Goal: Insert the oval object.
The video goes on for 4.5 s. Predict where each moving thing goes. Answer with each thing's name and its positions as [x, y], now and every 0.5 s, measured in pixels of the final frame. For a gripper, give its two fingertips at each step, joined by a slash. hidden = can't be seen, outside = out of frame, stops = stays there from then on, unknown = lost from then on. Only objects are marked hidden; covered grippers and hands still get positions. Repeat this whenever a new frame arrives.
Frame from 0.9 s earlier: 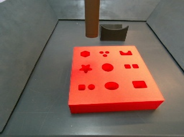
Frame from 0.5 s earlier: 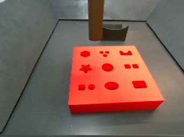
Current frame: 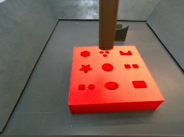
brown oval peg: [108, 19] [124, 32] [133, 42] [134, 46] [130, 49] [126, 53] [122, 57] [119, 59] [119, 63] [116, 74]
gripper: outside [135, 5]/[110, 7] [148, 20]/[124, 21] [149, 27]/[125, 27] [145, 33]/[122, 32] [138, 40]/[117, 39] [135, 42]/[115, 42] [132, 44]/[112, 43] [131, 49]/[112, 49] [126, 62]/[109, 62]

